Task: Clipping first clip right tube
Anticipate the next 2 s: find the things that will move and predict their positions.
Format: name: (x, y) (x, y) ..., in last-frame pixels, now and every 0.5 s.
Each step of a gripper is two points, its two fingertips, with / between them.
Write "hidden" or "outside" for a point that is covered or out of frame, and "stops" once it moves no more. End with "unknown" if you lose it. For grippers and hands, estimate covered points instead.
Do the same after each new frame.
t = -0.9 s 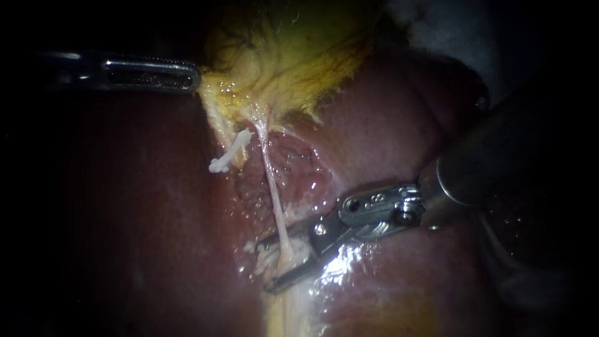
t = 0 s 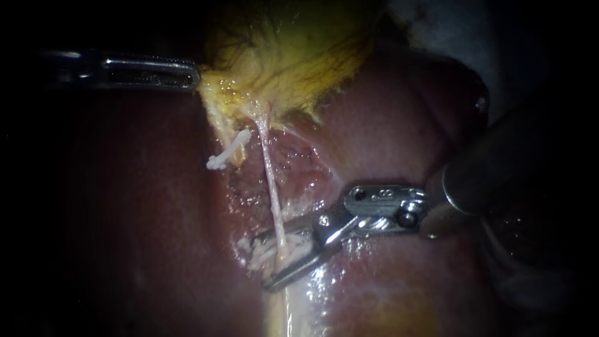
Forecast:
white surgical clip: (283, 255) (281, 256) (276, 257) (270, 261) (266, 257)
right gripper: (249, 240)/(265, 286) (245, 245)/(264, 290) (241, 249)/(263, 293) (237, 262)/(255, 294) (234, 265)/(241, 281)

